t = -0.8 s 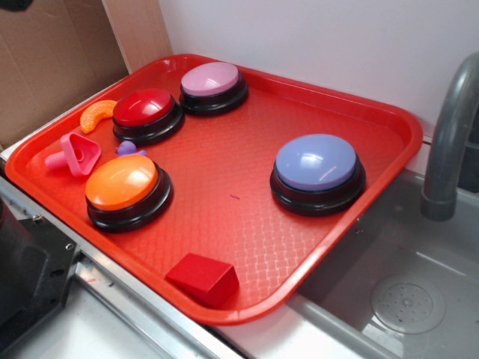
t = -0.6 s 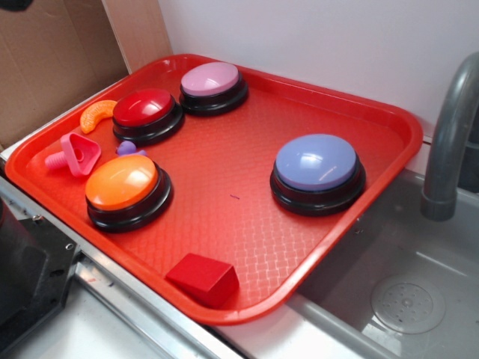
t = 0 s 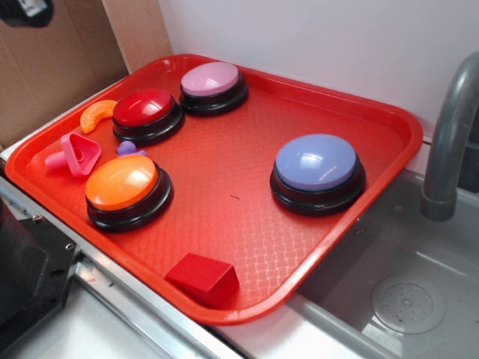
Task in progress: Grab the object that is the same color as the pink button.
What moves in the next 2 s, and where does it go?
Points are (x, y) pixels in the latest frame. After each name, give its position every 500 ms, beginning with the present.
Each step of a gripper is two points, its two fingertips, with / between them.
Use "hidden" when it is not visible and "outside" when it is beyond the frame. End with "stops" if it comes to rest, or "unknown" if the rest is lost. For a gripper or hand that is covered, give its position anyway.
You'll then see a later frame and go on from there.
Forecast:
robot's right gripper: outside/(41, 20) (13, 64)/(67, 61) (28, 122)/(82, 114) (38, 149)/(92, 139) (57, 156)/(94, 151)

